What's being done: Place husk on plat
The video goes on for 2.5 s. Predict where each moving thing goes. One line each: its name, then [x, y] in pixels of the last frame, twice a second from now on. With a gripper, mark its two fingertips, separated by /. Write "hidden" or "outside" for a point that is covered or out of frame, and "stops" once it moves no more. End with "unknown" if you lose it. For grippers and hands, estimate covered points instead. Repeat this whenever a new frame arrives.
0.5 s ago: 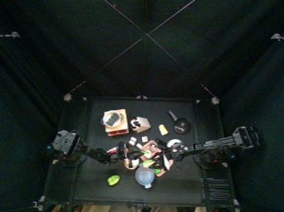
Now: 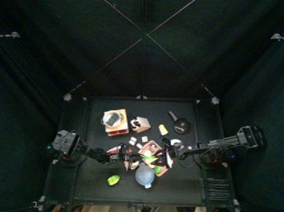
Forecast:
robot's left gripper: [143, 155]/[144, 160] [151, 167]/[151, 172] [160, 163]/[159, 171] [160, 159]/[160, 169] [159, 156]/[161, 166] [159, 155]/[163, 163]
robot's right gripper: [153, 162]/[153, 156] [158, 152]/[160, 147] [160, 153]/[162, 146] stops

